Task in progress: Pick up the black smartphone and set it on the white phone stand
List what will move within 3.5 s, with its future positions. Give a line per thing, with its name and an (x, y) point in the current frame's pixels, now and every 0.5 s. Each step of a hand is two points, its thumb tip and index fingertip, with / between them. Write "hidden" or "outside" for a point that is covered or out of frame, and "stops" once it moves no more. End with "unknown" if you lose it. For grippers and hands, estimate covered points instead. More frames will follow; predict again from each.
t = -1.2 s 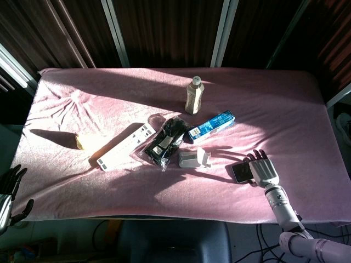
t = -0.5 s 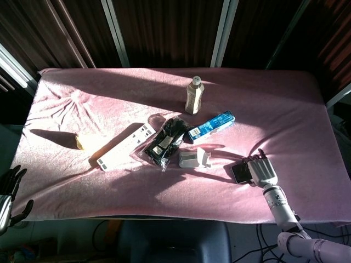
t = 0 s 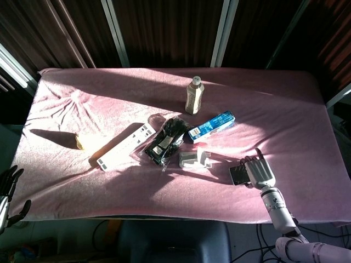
black smartphone: (248, 173) (242, 165) (216, 157) (202, 152) (200, 150) (200, 152) stops
right robot hand: (245, 184)/(241, 162) (236, 176)/(234, 156) (211, 167)/(211, 146) (196, 161)/(197, 141) (194, 160)/(195, 141) (195, 161)/(195, 143) (199, 165)/(203, 133) (228, 176)/(229, 139)

